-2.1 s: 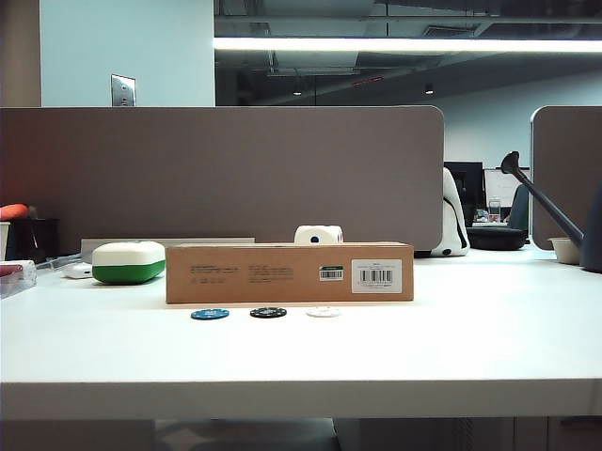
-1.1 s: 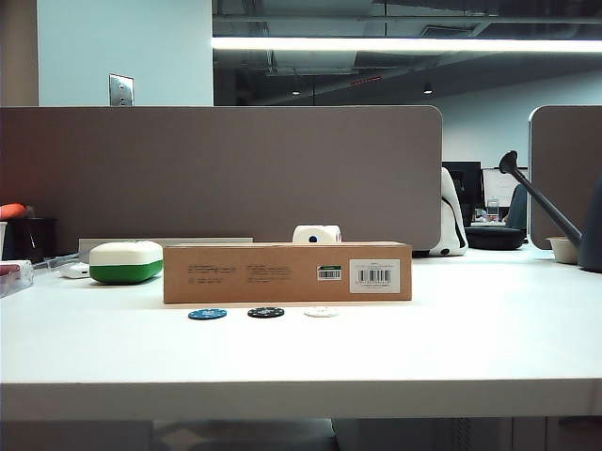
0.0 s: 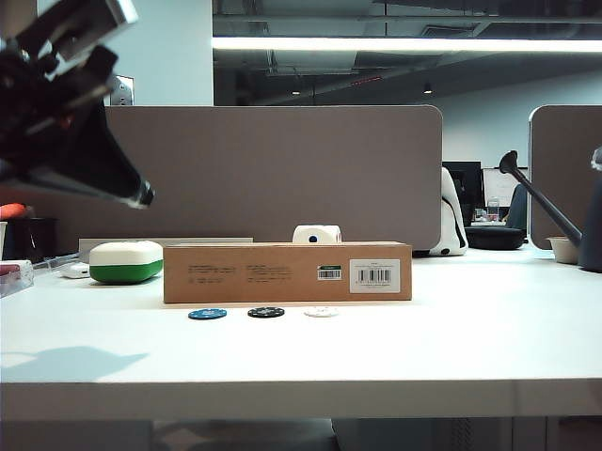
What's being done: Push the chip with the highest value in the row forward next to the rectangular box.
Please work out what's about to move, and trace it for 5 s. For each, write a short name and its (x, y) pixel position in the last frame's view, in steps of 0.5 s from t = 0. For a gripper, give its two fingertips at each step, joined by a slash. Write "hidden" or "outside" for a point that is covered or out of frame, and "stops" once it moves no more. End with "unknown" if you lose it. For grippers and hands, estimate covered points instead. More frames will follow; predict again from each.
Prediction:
robot's left gripper: (156, 199)/(156, 199) (134, 234)/(134, 234) stops
robot's right gripper: outside outside outside (506, 34)/(508, 37) (324, 220)/(326, 221) (248, 270)/(250, 271) (246, 304)/(248, 305) (249, 317)/(251, 318) (251, 320)/(253, 321) (245, 318)/(247, 319) (253, 315)/(255, 316)

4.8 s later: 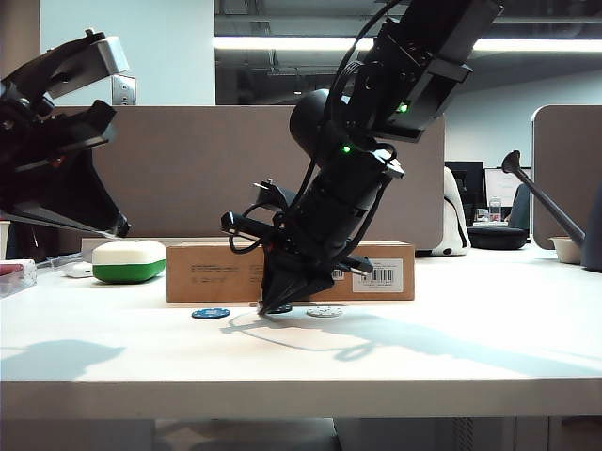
robot's left gripper: (131, 234)/(131, 234) (131, 234)/(131, 234) (131, 234)/(131, 234) (131, 234)/(131, 234) (131, 234)/(131, 234) (131, 234)/(131, 234) (131, 234)/(131, 234) (130, 234)/(130, 234) (84, 199)/(84, 199) outside outside
robot's right gripper: (248, 316)/(249, 317) (258, 315)/(260, 315) (274, 313)/(275, 313) (274, 311)/(276, 311) (268, 246)/(269, 247) (324, 127)/(326, 128) (472, 57)/(474, 59) stops

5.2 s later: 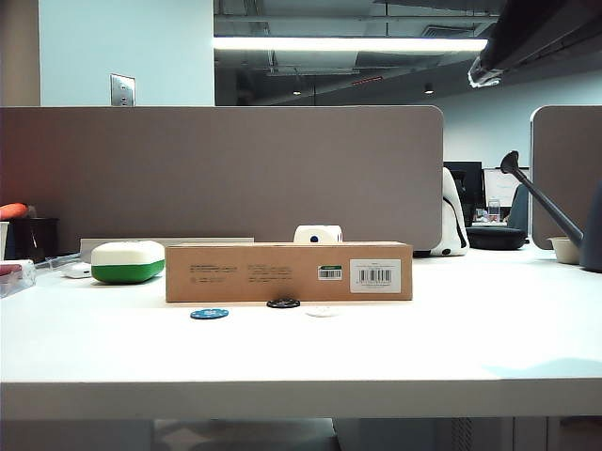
robot's right gripper: (469, 58)/(471, 59) (469, 58)/(471, 59) (469, 58)/(471, 59) (469, 58)/(471, 59) (469, 58)/(471, 59) outside outside outside outside outside outside

